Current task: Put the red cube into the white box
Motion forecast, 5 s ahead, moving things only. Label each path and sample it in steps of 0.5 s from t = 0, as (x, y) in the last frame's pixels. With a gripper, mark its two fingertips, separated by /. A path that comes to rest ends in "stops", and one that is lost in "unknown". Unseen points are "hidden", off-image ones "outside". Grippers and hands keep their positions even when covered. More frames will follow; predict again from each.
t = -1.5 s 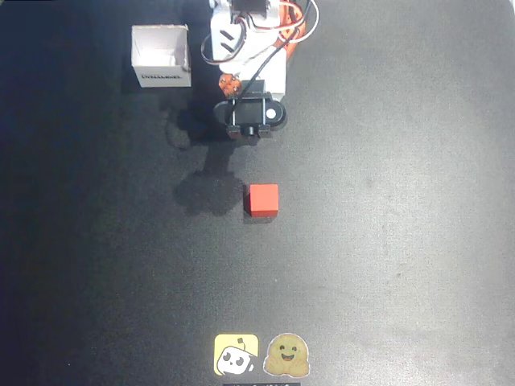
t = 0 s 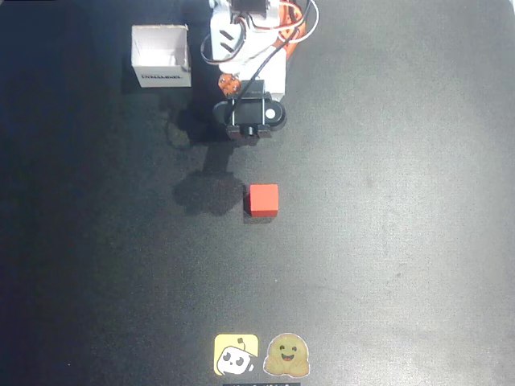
red cube: (264, 200) (264, 200) (264, 200) (264, 200) (264, 200) (264, 200) (264, 200) (264, 200) (264, 200) (254, 190) (217, 132)
gripper: (259, 123)/(259, 123) (259, 123)/(259, 123) (260, 123)/(259, 123) (260, 122)/(257, 122) (264, 118)/(245, 119) (273, 138)/(250, 140) (276, 169)/(254, 171) (277, 189)/(253, 191) (277, 198)/(262, 199) (270, 188)/(254, 189) (235, 125)/(220, 119)

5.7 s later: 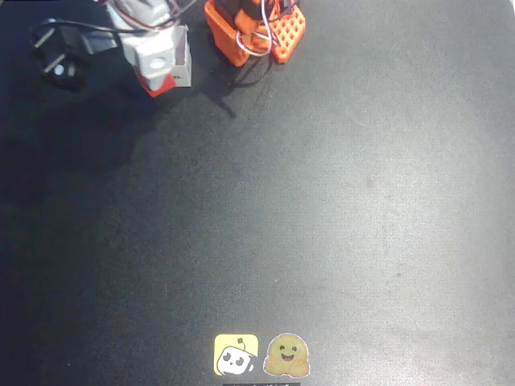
red cube: (157, 79) (154, 61) (150, 43) (158, 49) (164, 56) hidden (164, 56) stops
gripper: (168, 86)/(160, 72) (150, 62)/(144, 47) (164, 55)/(157, 41) (168, 53)/(158, 33) (146, 58)/(146, 57) (206, 141)/(206, 141) (258, 145)/(258, 145) (258, 125)/(258, 125) stops

